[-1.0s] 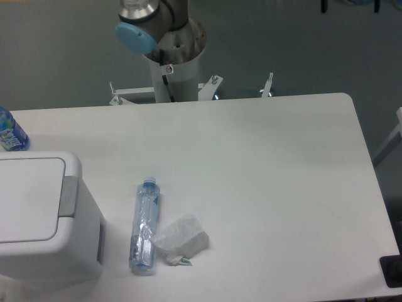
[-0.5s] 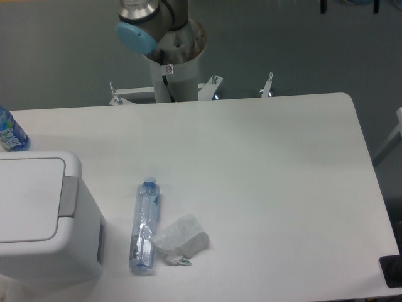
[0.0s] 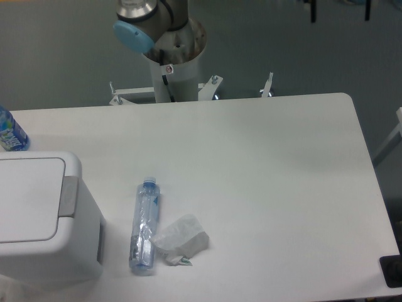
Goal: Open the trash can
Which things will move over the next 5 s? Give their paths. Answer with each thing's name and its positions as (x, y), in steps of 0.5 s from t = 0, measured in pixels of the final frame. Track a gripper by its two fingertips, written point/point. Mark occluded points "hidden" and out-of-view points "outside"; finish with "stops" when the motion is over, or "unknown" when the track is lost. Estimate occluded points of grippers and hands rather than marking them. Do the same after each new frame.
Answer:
white trash can lid: (30, 199) (30, 199) (30, 199) (30, 199) (30, 199) (30, 199) (30, 199) (30, 199) (30, 199) (25, 193) hidden
gripper: (369, 15)/(319, 18) (338, 49)/(285, 59) (256, 101)/(205, 104) (191, 164)/(138, 169) (166, 181)/(114, 186) (142, 195)/(89, 197) (132, 198)/(79, 199) (129, 201)/(77, 202) (127, 201)/(75, 202) (128, 201)/(76, 202) (126, 200)/(72, 200)

